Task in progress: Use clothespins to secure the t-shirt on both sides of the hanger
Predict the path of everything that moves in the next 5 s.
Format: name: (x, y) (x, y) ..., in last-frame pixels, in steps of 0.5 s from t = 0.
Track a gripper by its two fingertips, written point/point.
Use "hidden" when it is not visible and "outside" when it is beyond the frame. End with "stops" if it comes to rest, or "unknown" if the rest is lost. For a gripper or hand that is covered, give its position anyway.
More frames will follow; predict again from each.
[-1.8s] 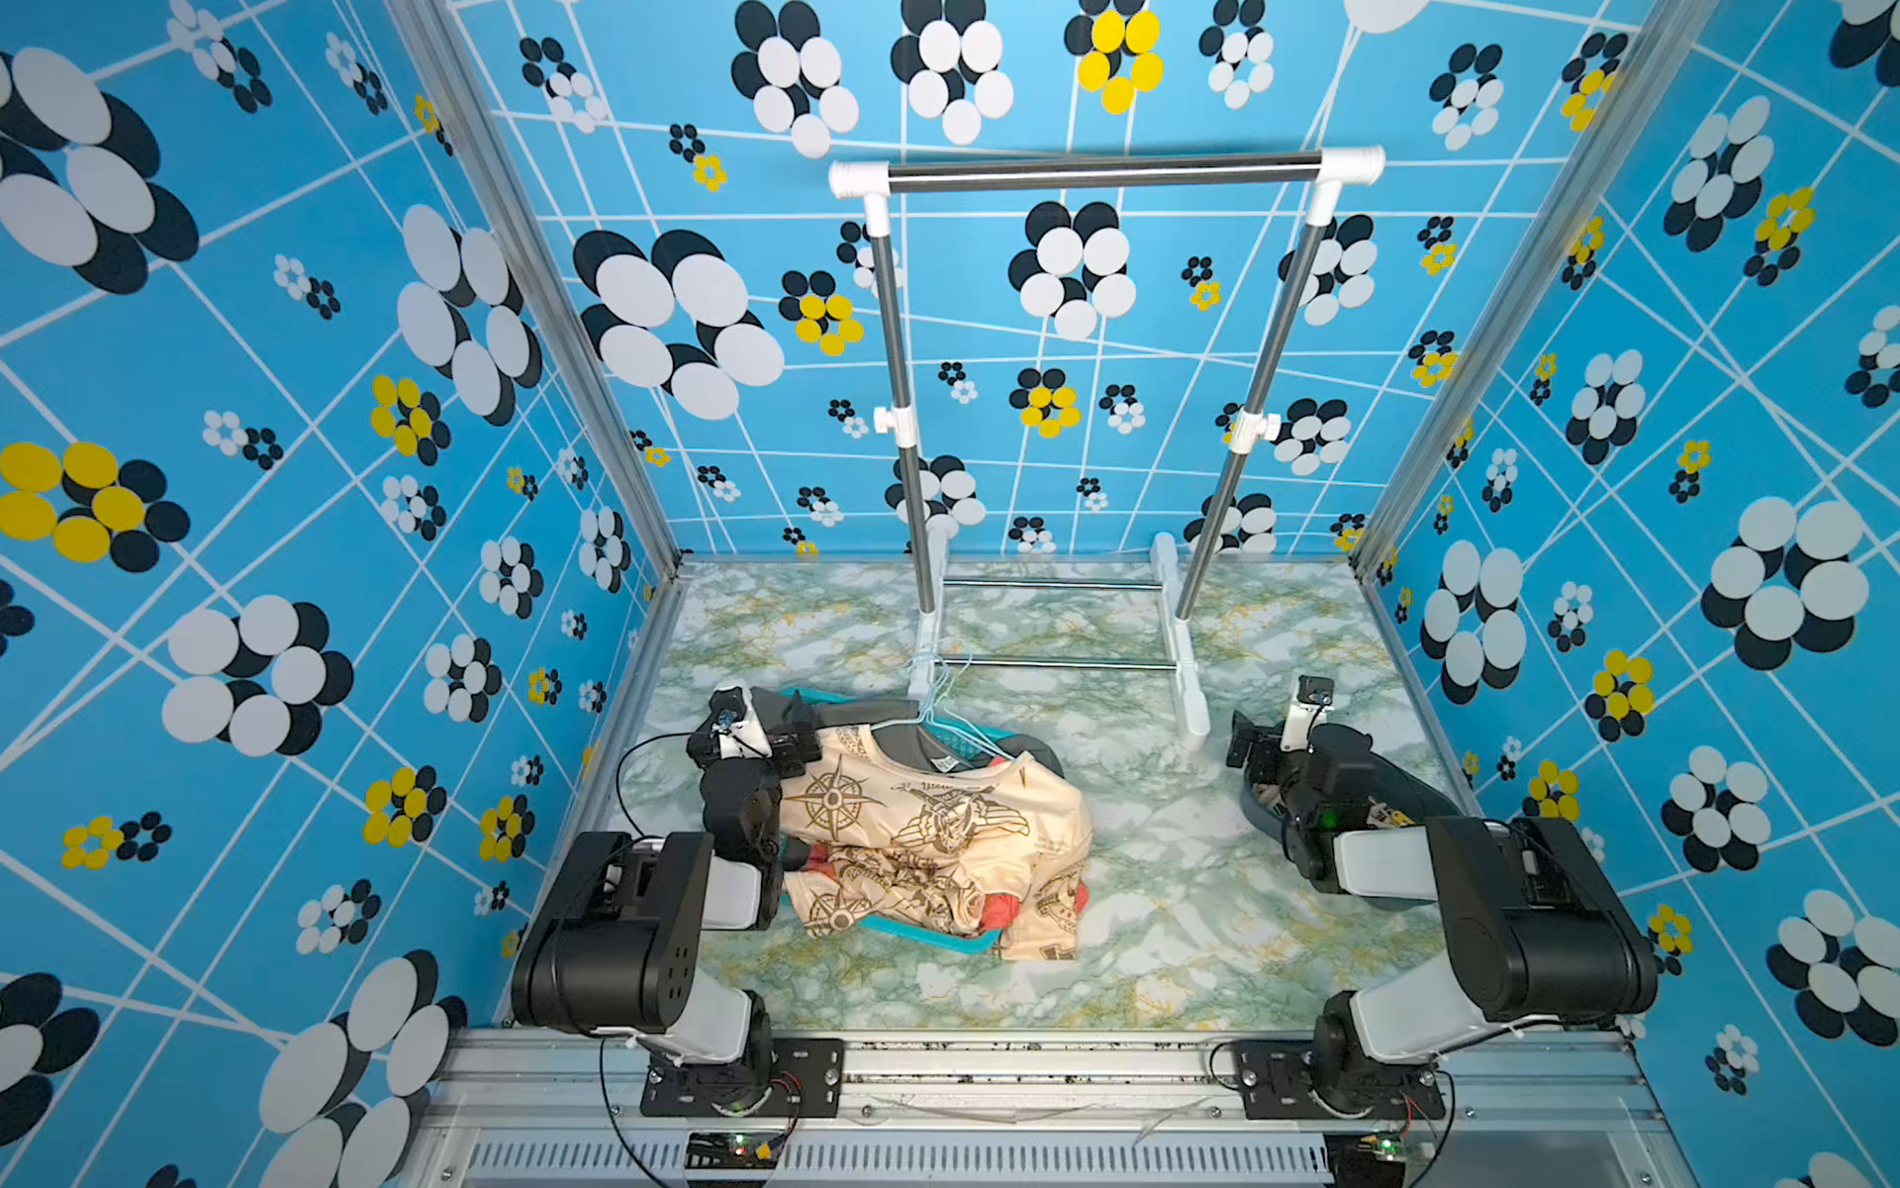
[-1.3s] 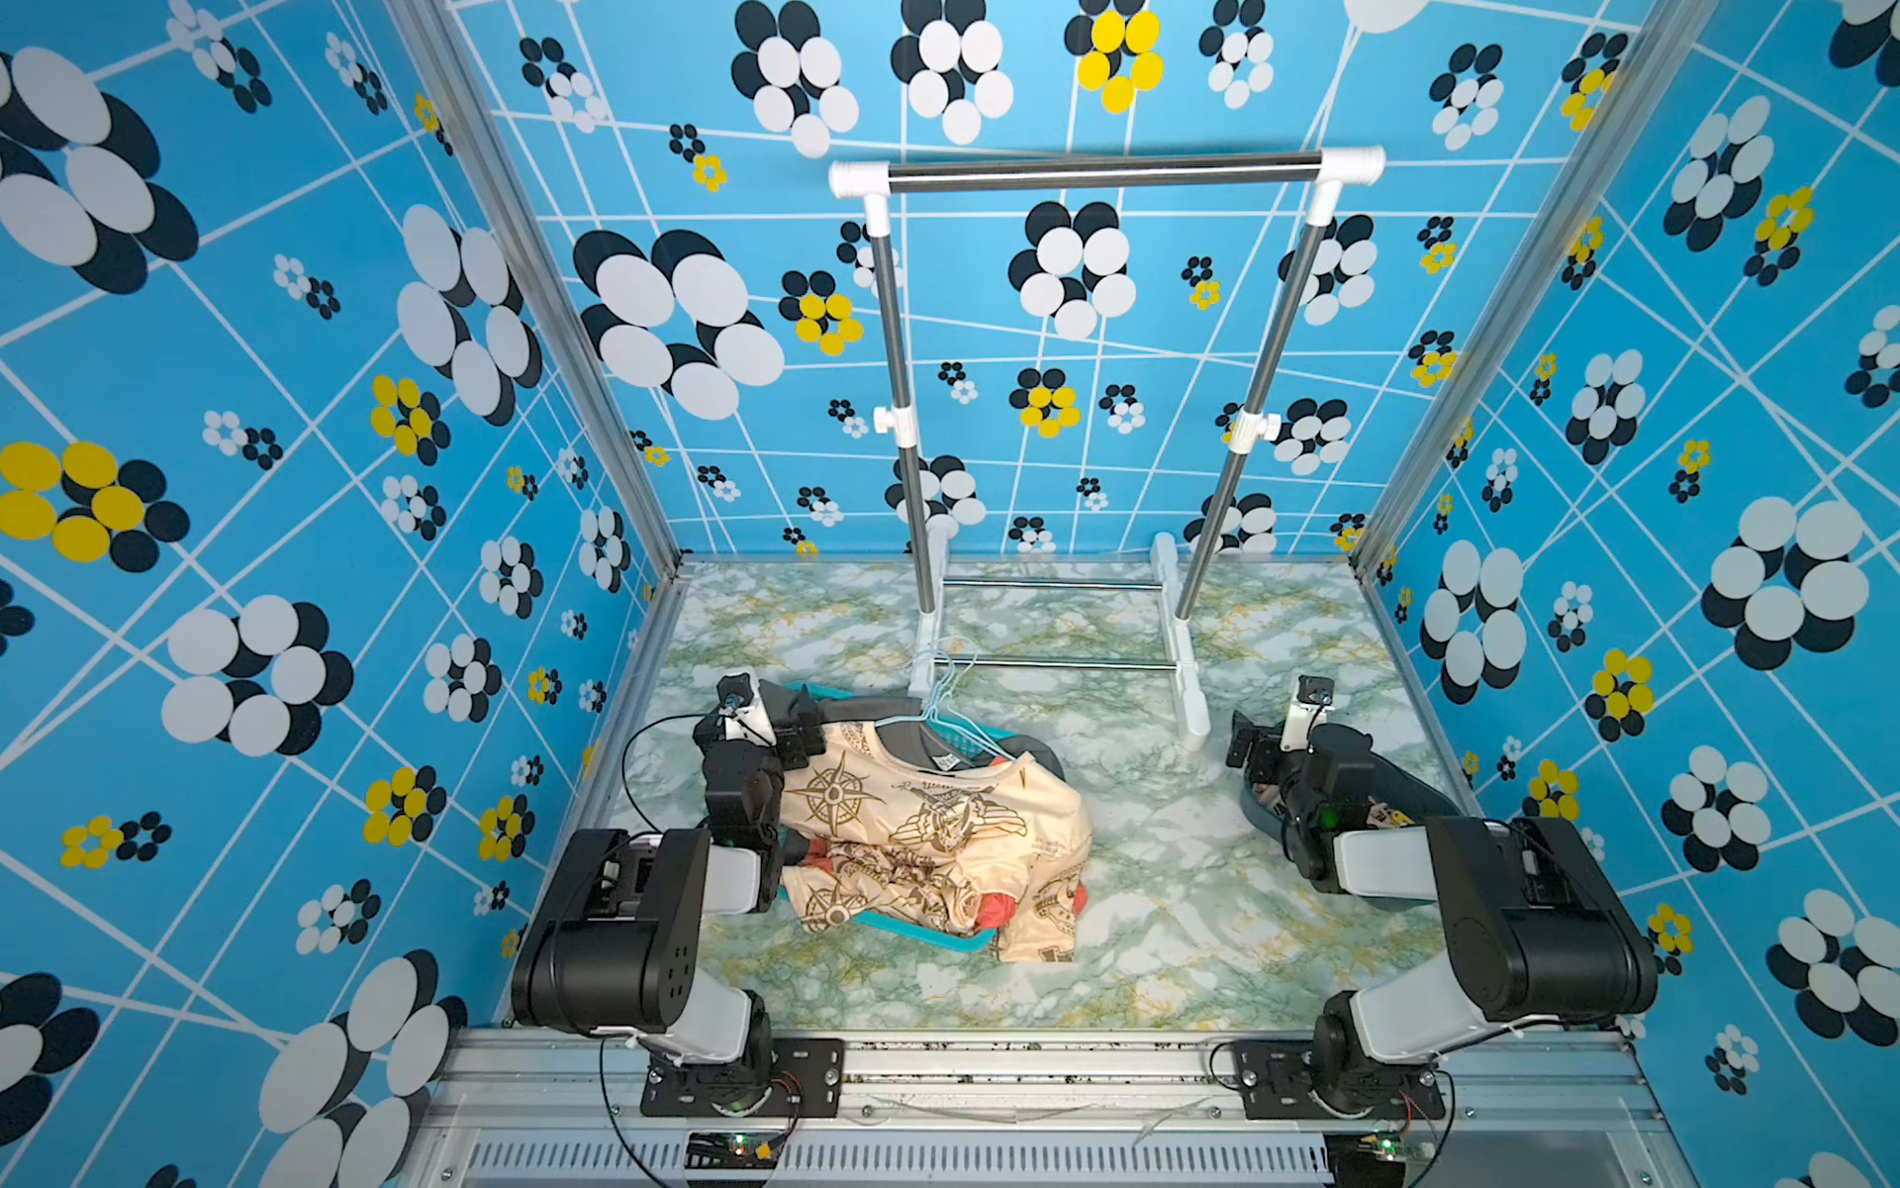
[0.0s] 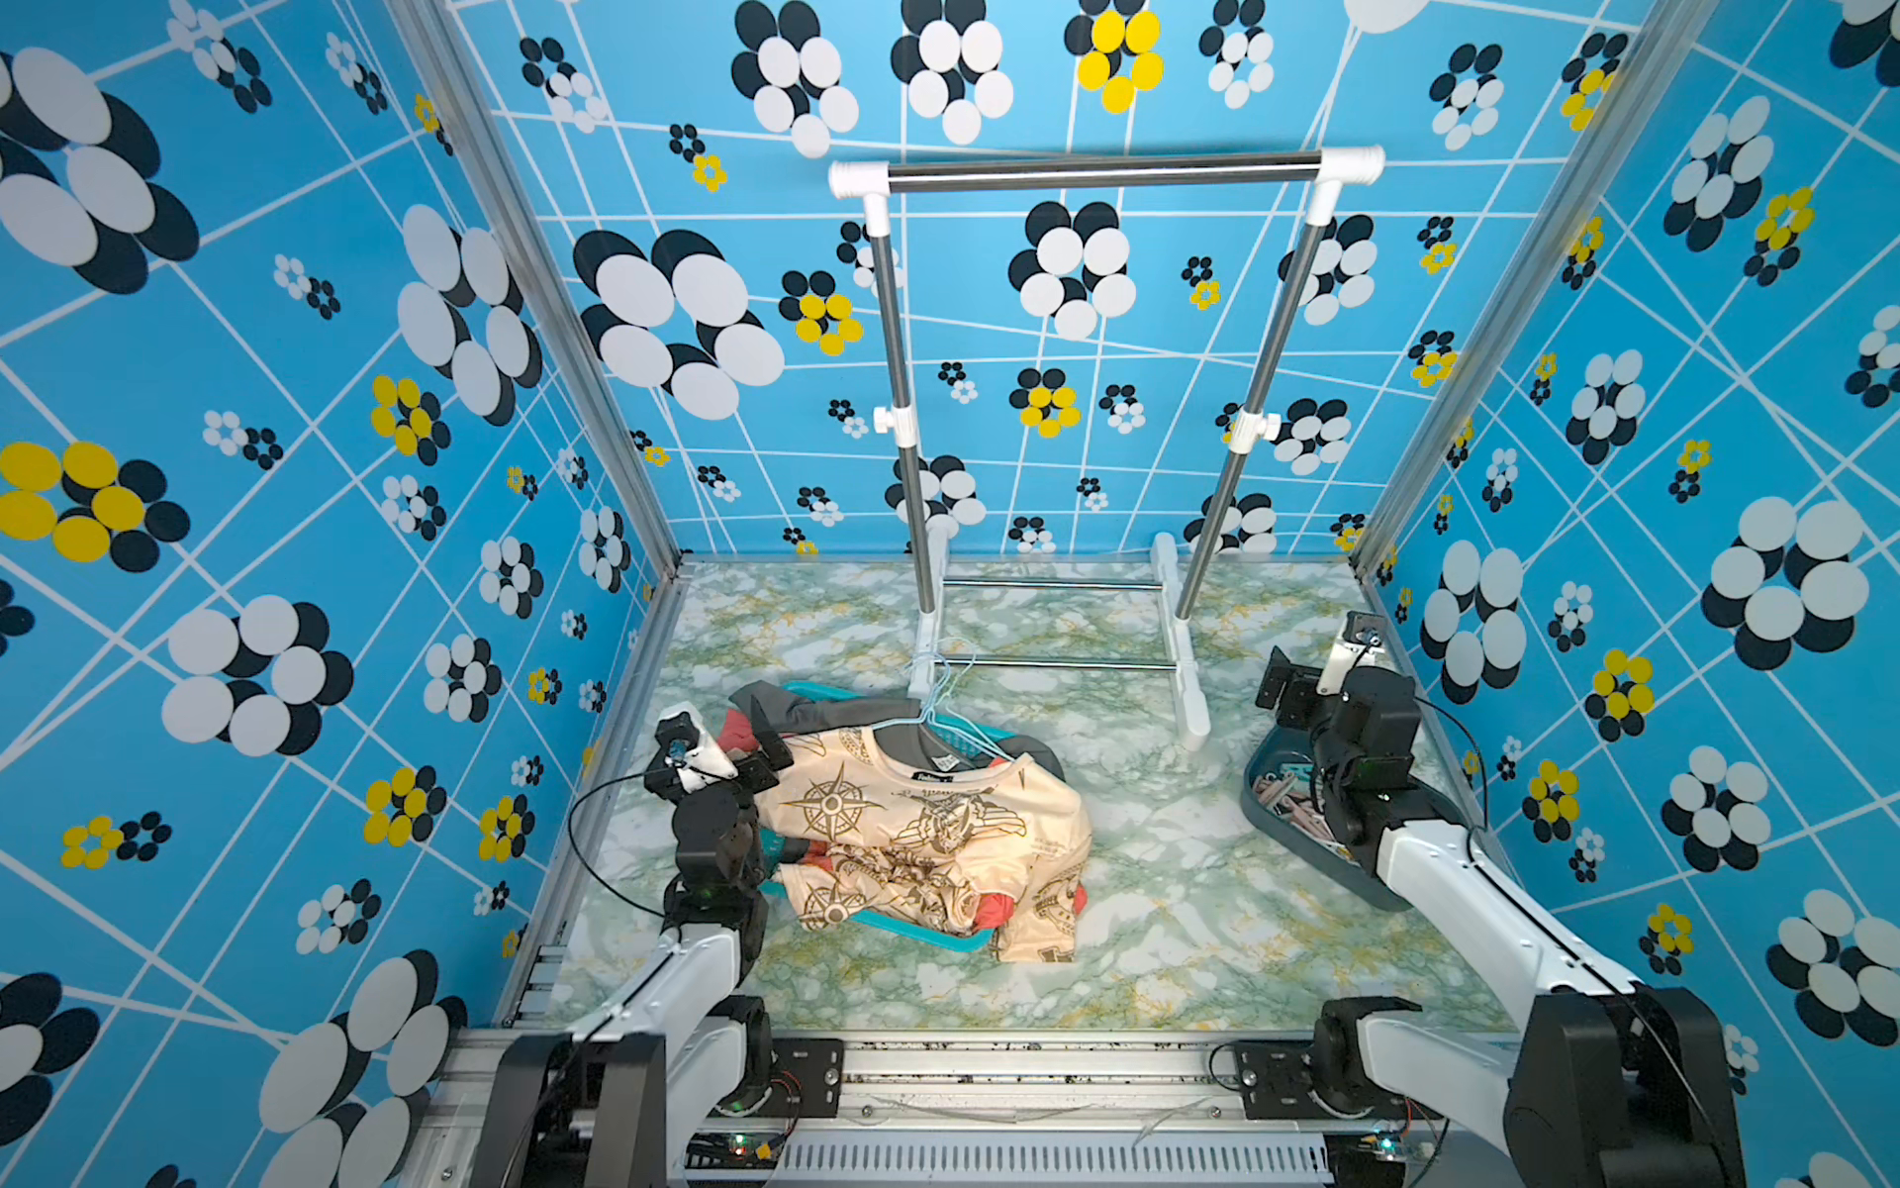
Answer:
robot's left gripper: (676, 729)/(755, 701) (665, 685)/(753, 658) (699, 548)/(785, 530) (629, 589)/(717, 537) (698, 615)/(782, 579) (819, 663)/(860, 649) (893, 696)/(941, 686) (926, 683)/(953, 681) (939, 690)/(941, 690) (911, 658)/(944, 656) (869, 675)/(946, 667)
robot's right gripper: (1276, 652)/(1357, 665) (1168, 634)/(1238, 625) (1068, 681)/(1099, 664) (1057, 720)/(1089, 699) (1054, 725)/(1075, 711) (1002, 747)/(1019, 732) (998, 746)/(1009, 736) (1006, 753)/(1014, 747) (1005, 753)/(1020, 740) (1009, 769)/(1012, 766) (1015, 757)/(1016, 756)

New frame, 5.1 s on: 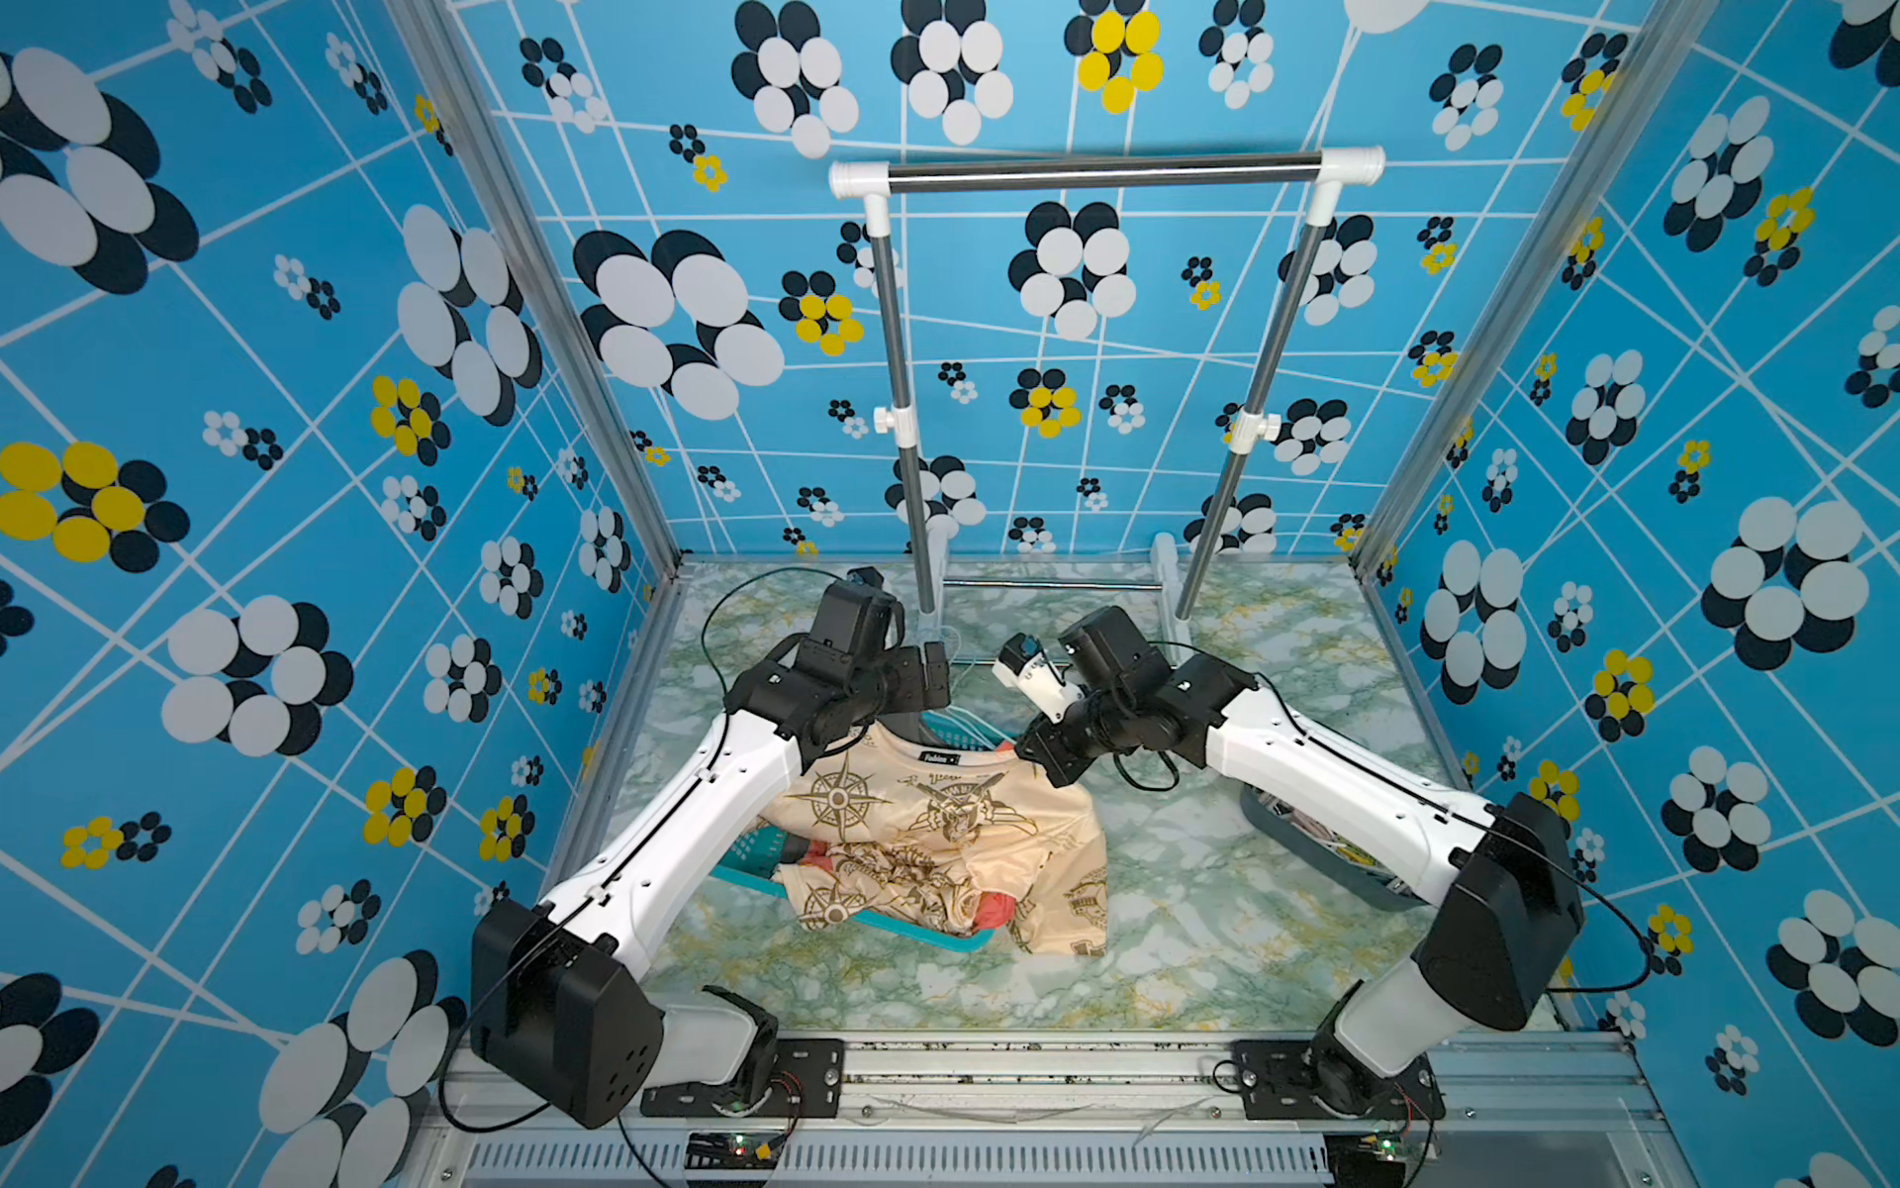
beige printed t-shirt: (932, 835) (943, 818) (945, 814) (939, 822) (941, 820) (943, 818) (943, 816) (939, 814) (883, 750) (857, 737) (859, 766)
mint green hanger: (935, 719) (948, 682) (950, 675) (940, 697) (937, 694) (934, 691) (931, 685) (927, 676) (863, 585) (831, 576) (831, 636)
robot's left gripper: (870, 676)/(946, 668) (908, 674)/(983, 672) (907, 656)/(983, 655) (946, 636)/(962, 637) (920, 640)/(979, 642) (866, 631)/(949, 628) (916, 640)/(940, 638) (928, 634)/(933, 634) (860, 535)/(866, 535) (753, 317)/(762, 319) (880, 498)/(886, 500)
robot's right gripper: (1018, 752)/(1019, 751) (1050, 722)/(1051, 721) (1051, 710)/(1052, 709) (1013, 744)/(1014, 743) (1008, 738)/(1009, 737) (1011, 732)/(1012, 731) (1014, 732)/(1015, 730) (1009, 734)/(1035, 708) (1077, 660)/(1112, 638) (1162, 628)/(1211, 625) (1258, 710)/(1313, 730)

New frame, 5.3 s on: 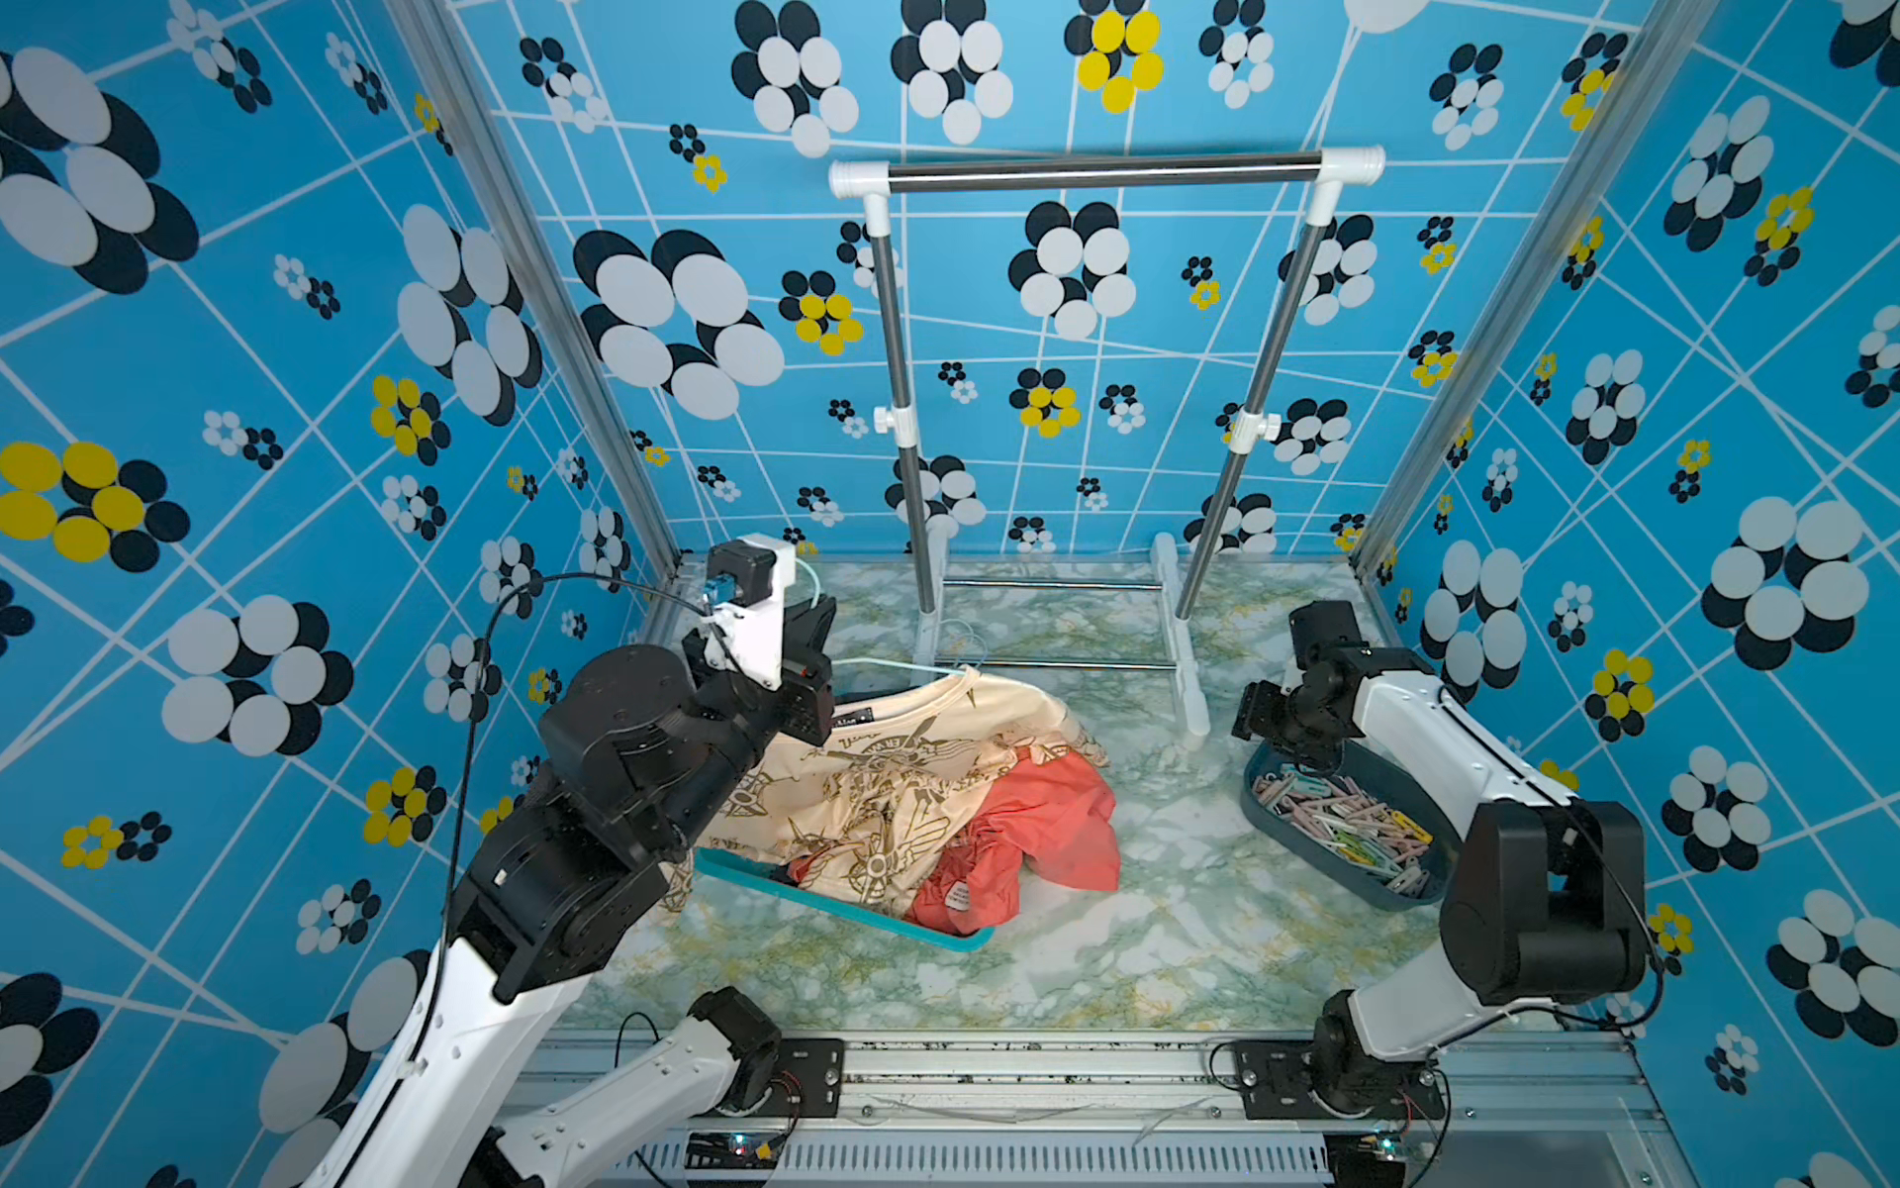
beige printed t-shirt: (861, 784) (869, 784) (878, 784) (885, 784) (885, 784) (882, 791) (879, 804) (880, 811) stops
mint green hanger: (831, 671) (847, 673) (863, 675) (873, 678) (867, 680) (866, 686) (869, 700) (878, 713) (884, 728) stops
dark teal clothespin bin: (1348, 820) (1329, 783) (1310, 745) (1294, 716) stops
mint green clothespin: (1306, 808) (1291, 769) (1277, 729) (1265, 698) (1265, 698) (1265, 698) (1267, 698) (1246, 734) (1185, 823) (1170, 851) (1167, 864)
pale pink clothespin: (1297, 796) (1280, 758) (1263, 720) (1250, 689) stops
robot's left gripper: (832, 601)/(838, 603) (832, 605)/(838, 606) (859, 609)/(865, 610) (879, 614)/(885, 616) (867, 613)/(873, 615) (867, 617)/(873, 619) (877, 635)/(882, 636) (881, 652)/(886, 654) (894, 670)/(898, 672) stops
robot's right gripper: (1236, 731)/(1284, 751) (1231, 656)/(1273, 676) (1275, 658)/(1312, 671) (1274, 685)/(1303, 690) (1271, 669)/(1287, 671) (1265, 672)/(1280, 674) (1279, 672)/(1280, 673) (1274, 718)/(1275, 718) (1191, 818)/(1192, 818) (1180, 870)/(1201, 875) (1162, 858)/(1208, 868)

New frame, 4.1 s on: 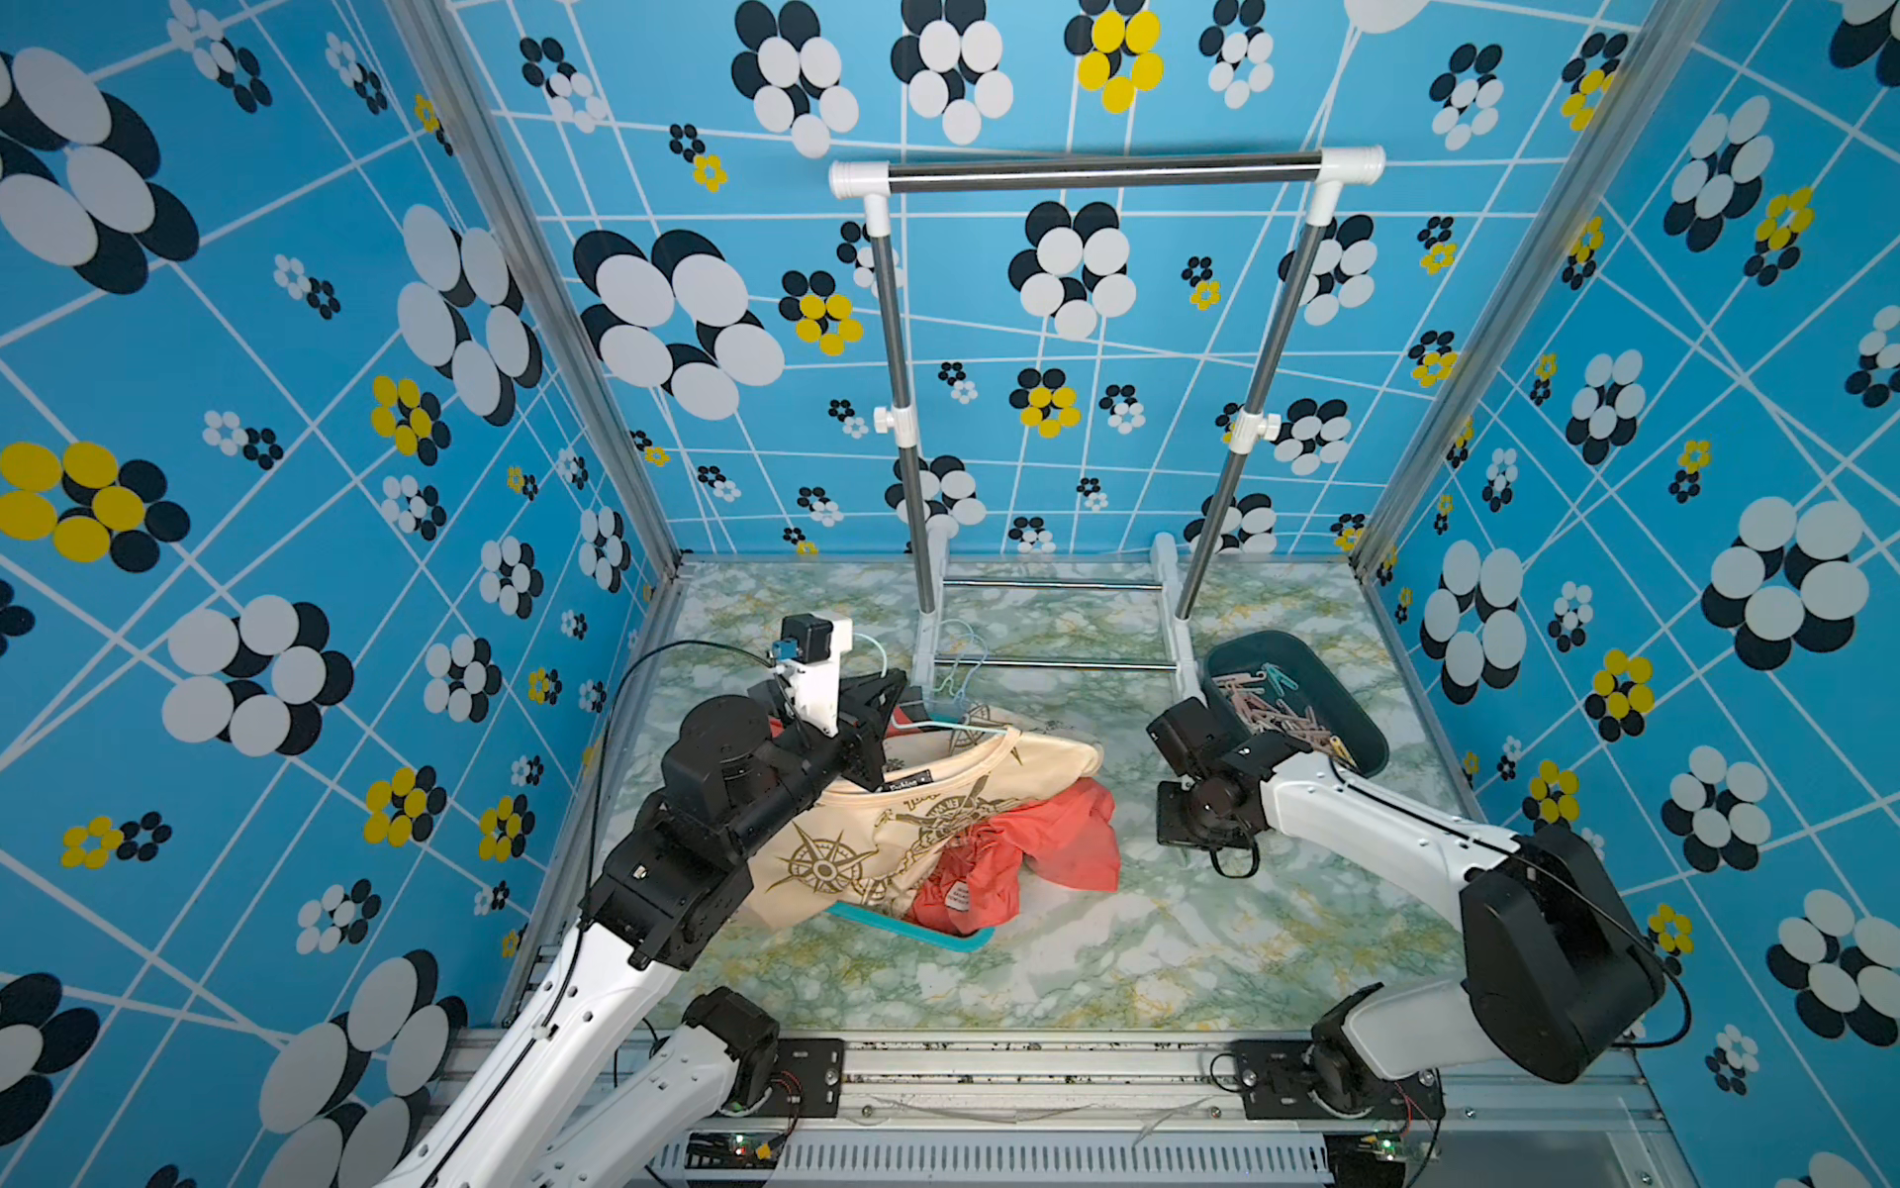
mint green clothespin: (1173, 841) (1170, 853) (1167, 866) (1164, 879) (1171, 834) (1128, 768) (1084, 731) (1089, 734) (1115, 719) (1111, 712) (1086, 721)
robot's left gripper: (899, 674)/(904, 676) (910, 692)/(915, 694) (893, 682)/(897, 683) (909, 689)/(913, 690) (922, 699)/(927, 701) (943, 678)/(947, 681) (951, 683)/(955, 686) (956, 681)/(959, 684) (954, 667)/(957, 671) stops
robot's right gripper: (1185, 831)/(1186, 831) (1174, 860)/(1208, 870) (1160, 863)/(1204, 871) (1157, 869)/(1179, 873) (1169, 837)/(1177, 839) (1149, 714)/(1155, 712) (1082, 727)/(1084, 722) (1088, 728)/(1089, 722) (1092, 728)/(1094, 722) (1106, 705)/(1108, 698) (1083, 716)/(1084, 709)

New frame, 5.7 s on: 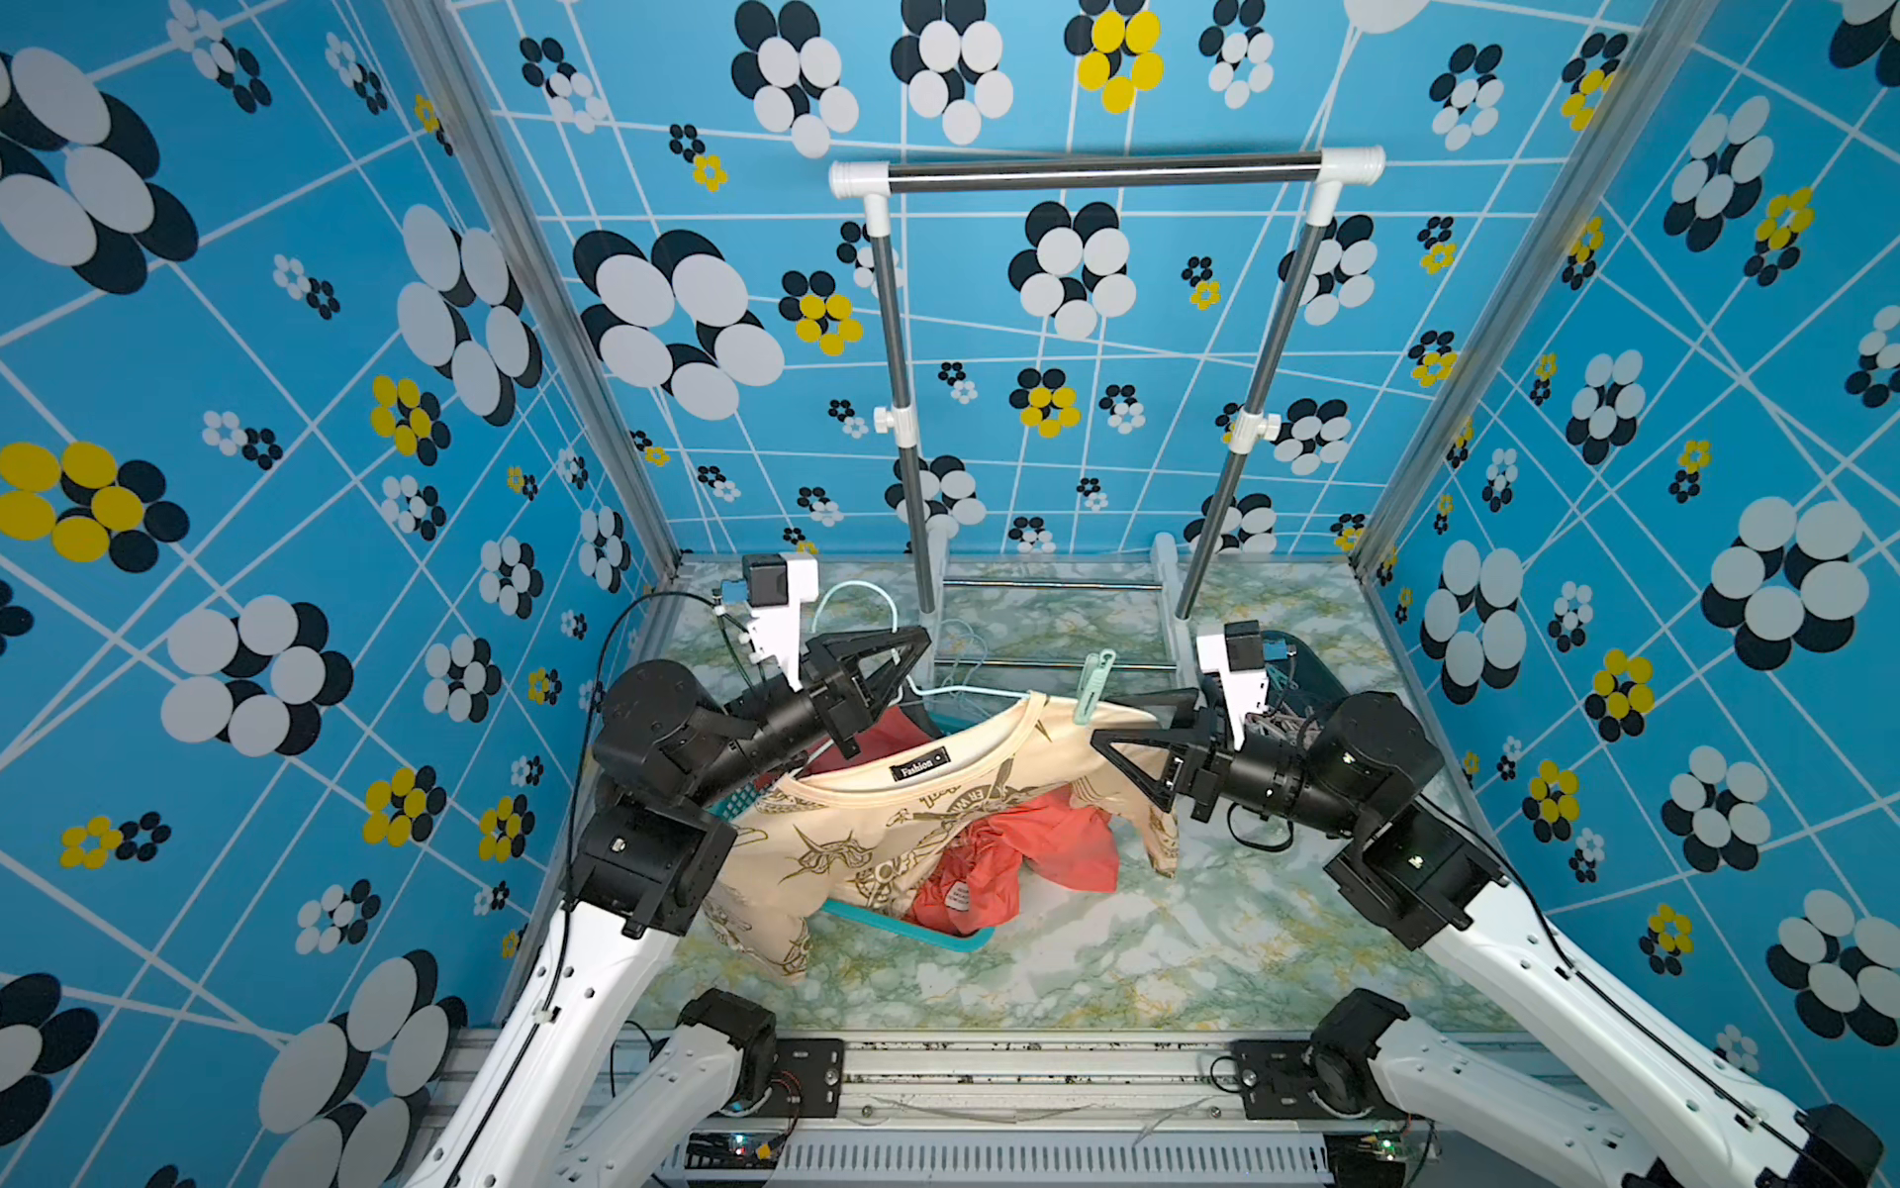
beige printed t-shirt: (897, 814) (897, 778) (878, 749) (871, 742) (868, 738) (869, 742) stops
mint green hanger: (888, 704) (831, 674) (790, 647) (790, 628) (794, 617) (807, 624) (807, 624) (807, 624) (803, 630) (825, 639) (820, 640)
mint green clothespin: (1092, 686) (997, 594) (891, 521) (834, 477) (795, 447) (802, 451) (802, 451) (801, 452) (789, 455) stops
pale pink clothespin: hidden hidden hidden hidden (1250, 689) (1250, 689) (1250, 689) (1251, 688) (1260, 686) (1199, 813) (1191, 846)
robot's left gripper: (923, 632)/(925, 634) (838, 604)/(842, 604) (705, 513)/(710, 510) (710, 487)/(715, 483) (726, 495)/(732, 491) (736, 494)/(741, 490) (732, 490)/(738, 486) (740, 494)/(746, 491) (724, 509)/(729, 505) (739, 512)/(744, 508) (750, 515)/(755, 512)
robot's right gripper: (1093, 736)/(1104, 706) (1143, 715)/(1181, 694) (1166, 714)/(1216, 714) (1277, 703)/(1323, 717) (1288, 722)/(1313, 731) (1239, 662)/(1264, 678) (1240, 665)/(1256, 676) (1246, 662)/(1251, 665) (1283, 652)/(1288, 655) (1198, 785)/(1204, 785) (1179, 834)/(1189, 833)

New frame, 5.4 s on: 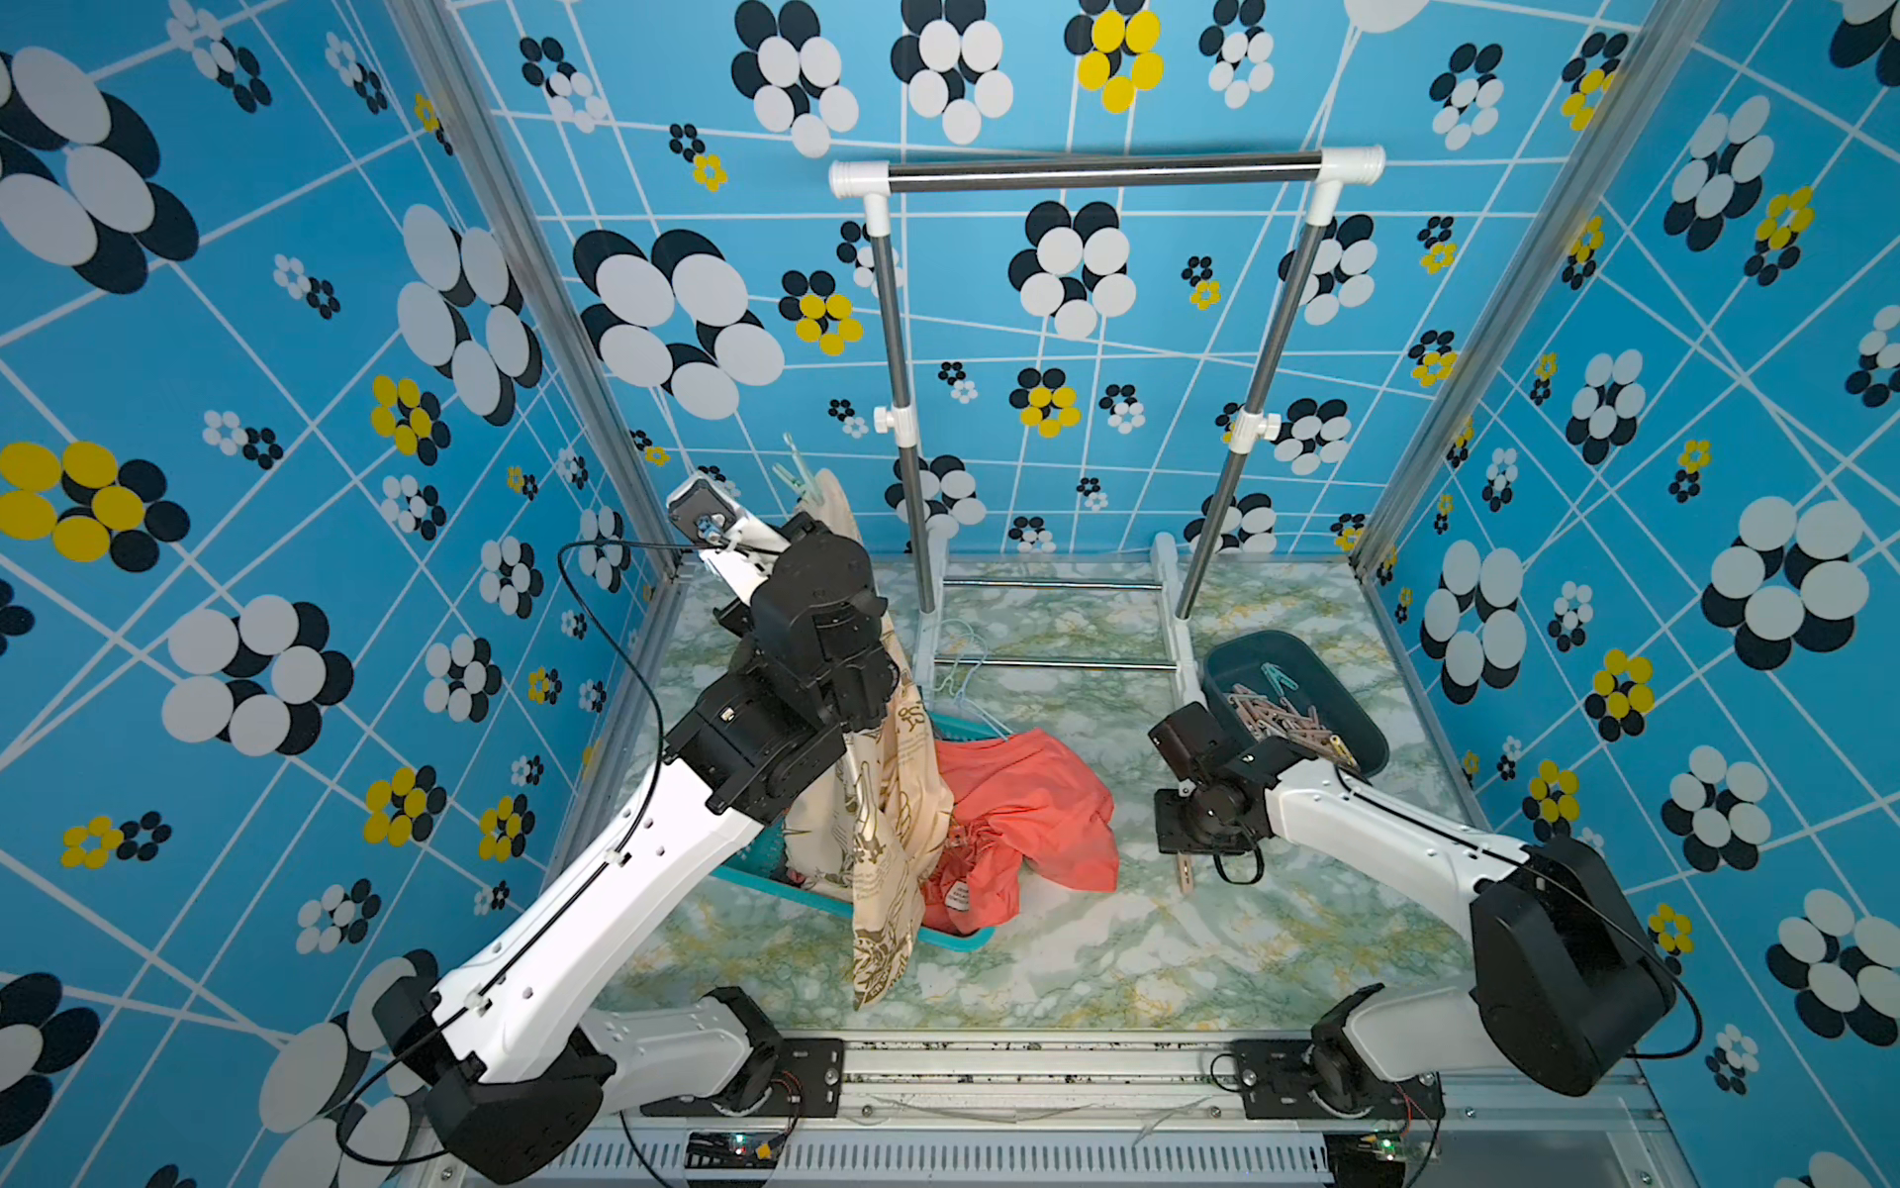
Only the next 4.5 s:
mint green hanger: (816, 642) (834, 644) (832, 642) (833, 644) (844, 648) (852, 656) (846, 656) stops
mint green clothespin: (796, 469) (834, 478) (814, 476) (800, 479) stops
pale pink clothespin: (1184, 870) (1179, 876) (1161, 876) (1155, 876) (1155, 876) (1155, 876) (1149, 817) (993, 777) (902, 776) (883, 764)
robot's right gripper: (1163, 836)/(1200, 837) (1177, 864)/(1189, 866) (1145, 868)/(1151, 871) (1181, 851)/(1214, 870) (1154, 869)/(1197, 870) (1153, 868)/(1174, 867) (1140, 802)/(1152, 803) (990, 764)/(1001, 754) (887, 793)/(899, 779) (867, 768)/(880, 756)

